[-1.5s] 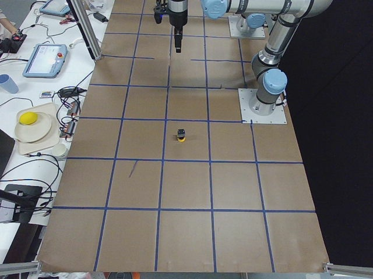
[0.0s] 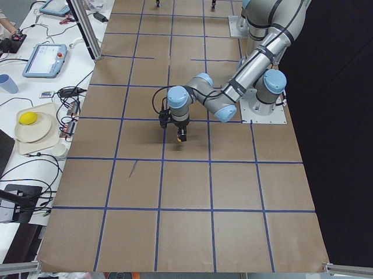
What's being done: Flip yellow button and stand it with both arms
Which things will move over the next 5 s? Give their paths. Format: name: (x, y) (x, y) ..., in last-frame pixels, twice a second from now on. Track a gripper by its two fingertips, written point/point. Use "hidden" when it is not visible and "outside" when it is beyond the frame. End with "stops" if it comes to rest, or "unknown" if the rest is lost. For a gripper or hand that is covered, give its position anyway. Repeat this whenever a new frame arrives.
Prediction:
yellow button with black body: (181, 135) (181, 135) (178, 129) (173, 119) (177, 87) (181, 58) hidden hidden hidden hidden hidden
robot's left gripper: (185, 141)/(184, 126) (185, 142)/(184, 129) (183, 139)/(183, 132) (176, 127)/(176, 121) (173, 92)/(174, 86) (184, 44)/(184, 37) (186, 6)/outside outside outside stops

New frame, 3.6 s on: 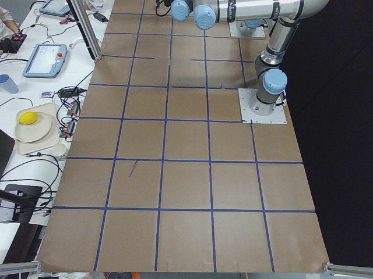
robot's left gripper: outside outside outside outside outside outside outside outside outside outside (190, 14)/outside

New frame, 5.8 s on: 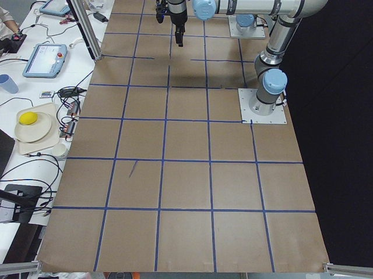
robot's left gripper: (181, 47)/(183, 34) (176, 49)/(176, 38) (177, 50)/(177, 39) (178, 52)/(178, 41) (179, 54)/(179, 43) (179, 56)/(179, 45) (180, 57)/(180, 46) (177, 54)/(178, 43) (172, 53)/(174, 42) (176, 49)/(178, 38) (180, 47)/(182, 36)
robot's right gripper: outside (179, 0)/outside (176, 2)/outside (173, 4)/(172, 1) (175, 7)/(174, 3) (178, 6)/(177, 2) (180, 7)/(179, 4) (180, 8)/(179, 4) (182, 8)/(180, 0) (182, 4)/outside outside

